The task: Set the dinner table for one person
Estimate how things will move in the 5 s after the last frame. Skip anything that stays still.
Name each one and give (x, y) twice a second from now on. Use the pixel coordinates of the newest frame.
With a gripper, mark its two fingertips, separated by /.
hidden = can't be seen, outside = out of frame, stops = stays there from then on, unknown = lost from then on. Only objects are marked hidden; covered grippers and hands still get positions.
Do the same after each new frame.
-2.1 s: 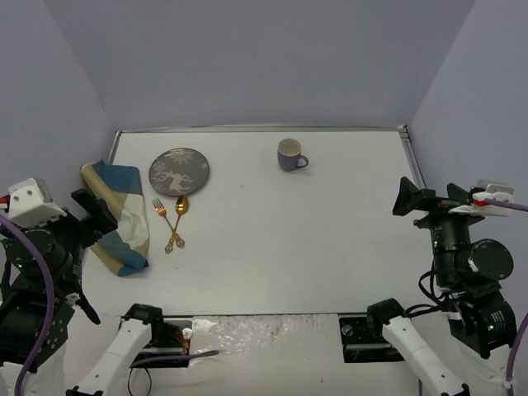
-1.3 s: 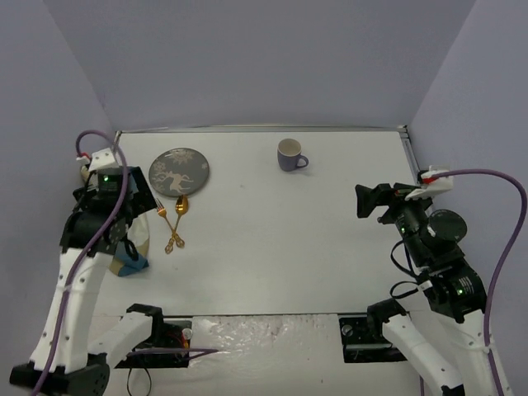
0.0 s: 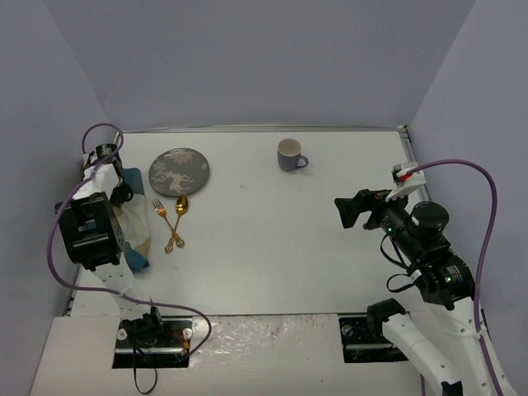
blue, tan and white checked placemat: (122, 218) (145, 167) (250, 249) (264, 257) (264, 257) (264, 256) (265, 253) (270, 244) (280, 250) stops
robot's left gripper: (117, 204)/(118, 204) (174, 153)/(176, 153) (270, 230)/(284, 239) (231, 216)/(262, 223) (212, 242)/(235, 240) (226, 236)/(235, 235) (237, 230)/(238, 230) (225, 229)/(227, 229) (219, 235)/(221, 235) stops
robot's right gripper: (336, 199)/(368, 191) (339, 197)/(371, 191) (347, 195)/(381, 193) (320, 202)/(350, 205) (274, 228)/(300, 218) (267, 249)/(291, 234) (275, 250)/(285, 244) (316, 225)/(318, 224) (327, 247)/(350, 258) (321, 209)/(345, 216) (334, 196)/(359, 203)

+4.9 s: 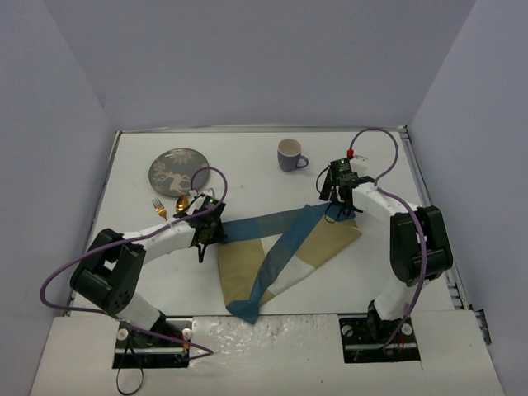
blue, tan and white checked placemat: (280, 250) (280, 250) (280, 250) (280, 250) (276, 241) (272, 213) (278, 195) (273, 190) (276, 187) (302, 194) (327, 216)
robot's left gripper: (217, 237)/(219, 236) (217, 238)/(218, 237) (216, 238)/(218, 237) (217, 238)/(218, 237) (211, 231)/(213, 231) (202, 208)/(204, 207) (204, 194)/(206, 194) (199, 190)/(201, 191) (196, 186)/(198, 186) (215, 192)/(217, 192) (241, 205)/(243, 205)
robot's right gripper: (329, 198)/(354, 206) (334, 199)/(360, 203) (335, 201)/(353, 203) (337, 203)/(338, 203) (340, 194)/(341, 194) (357, 166)/(358, 166) (371, 147)/(373, 147) (368, 138)/(370, 138) (360, 136)/(362, 136) (389, 139)/(391, 140) (417, 131)/(419, 132)

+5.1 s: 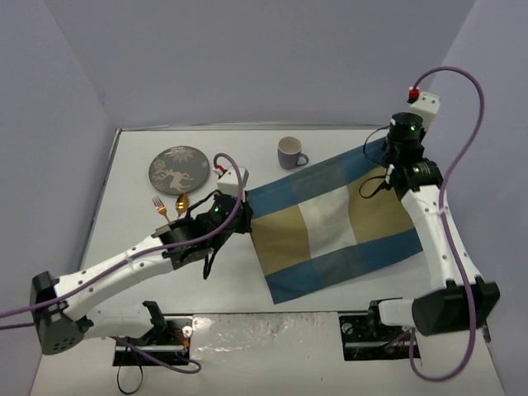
blue, tan and white checked placemat: (332, 223) (321, 235) (328, 226) (328, 226) (329, 224) (330, 216) stops
robot's left gripper: (248, 210)/(249, 211) (246, 217)/(248, 217) (247, 206)/(256, 204) (239, 200)/(266, 200) (259, 212)/(283, 217) (261, 205)/(285, 208) (260, 203)/(284, 206) (236, 163)/(267, 161) (132, 188)/(154, 168) (137, 190)/(152, 173) (148, 186)/(157, 177)
robot's right gripper: (402, 139)/(404, 140) (376, 173)/(377, 174) (368, 156)/(375, 158) (365, 168)/(388, 178) (371, 205)/(392, 221) (376, 187)/(396, 204) (376, 186)/(397, 204) (371, 140)/(396, 156) (344, 153)/(366, 164) (326, 166)/(346, 172) (324, 169)/(346, 174)

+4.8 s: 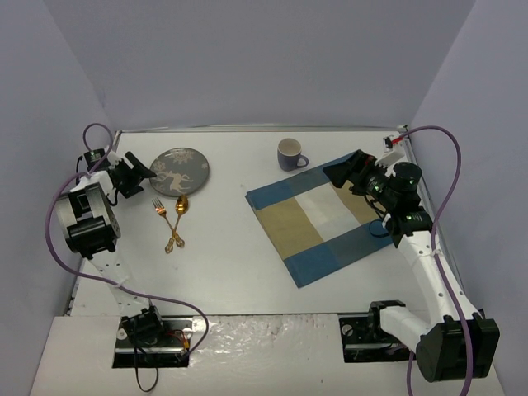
grey plate with deer pattern: (179, 172) (179, 172) (184, 170) (189, 170) (185, 154) (213, 148) (273, 184) (318, 204) (332, 203) (338, 207) (339, 208)
robot's left gripper: (144, 188)/(156, 175) (155, 184)/(162, 176) (163, 182)/(165, 178) (167, 180)/(168, 178) (163, 161)/(164, 159) (191, 156)/(191, 155) (259, 185)/(260, 184) (291, 205)/(293, 204) (309, 197)/(310, 196) (314, 204)/(315, 203) (315, 207)/(316, 206)
robot's right gripper: (325, 169)/(346, 173) (324, 169)/(346, 174) (324, 172)/(345, 176) (325, 172)/(347, 175) (327, 172)/(348, 174) (328, 171)/(350, 172) (338, 167)/(362, 165) (339, 173)/(363, 172) (339, 175)/(364, 174) (339, 180)/(365, 177) (339, 182)/(365, 180)

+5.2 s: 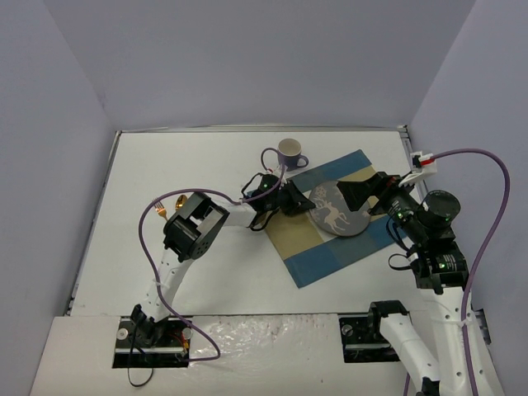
purple mug: (290, 155) (290, 155) (290, 155) (290, 155) (290, 155) (290, 155) (290, 155) (295, 148) (324, 133) (358, 138) (361, 149)
robot's left gripper: (315, 207)/(316, 206) (309, 211)/(323, 200) (277, 197)/(302, 189) (171, 180)/(201, 173) (150, 199)/(181, 192) stops
robot's right gripper: (339, 182)/(365, 180) (341, 185)/(368, 184) (342, 173)/(372, 174) (316, 157)/(339, 148) (303, 160)/(318, 145) (292, 167)/(302, 156) (296, 164)/(299, 159) (298, 160)/(300, 157) (334, 141)/(337, 138) (368, 148)/(371, 146) (366, 159)/(369, 158)

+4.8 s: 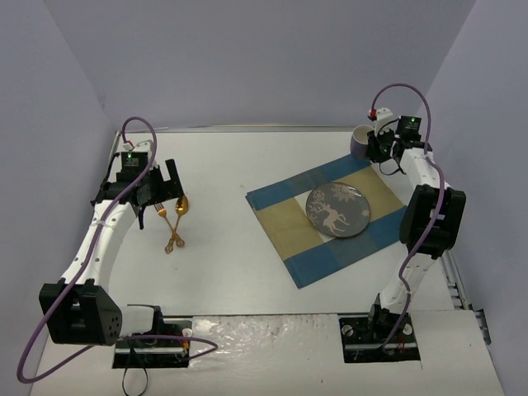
purple mug: (364, 143) (362, 151) (363, 154) stops
gold fork: (168, 222) (168, 222) (168, 222) (168, 222) (168, 222) (168, 222) (168, 222) (168, 222) (167, 223) (175, 221) (238, 229)
robot's left gripper: (151, 199)/(181, 191) (151, 199)/(181, 191) (152, 199)/(182, 191) (152, 199)/(182, 191) (152, 204)/(182, 196) (154, 220)/(181, 211) (156, 226)/(178, 217) (157, 224)/(169, 217) (164, 223)/(167, 221) (169, 221)/(171, 220) (248, 217)/(250, 216)
robot's right gripper: (368, 154)/(371, 152) (366, 162)/(369, 160) (367, 164)/(371, 162) (363, 167)/(379, 161) (357, 141)/(385, 136) (329, 175)/(356, 174) (329, 191)/(356, 187) (329, 197)/(355, 192) (329, 201)/(355, 196) (330, 201)/(357, 196) (336, 199)/(364, 195)

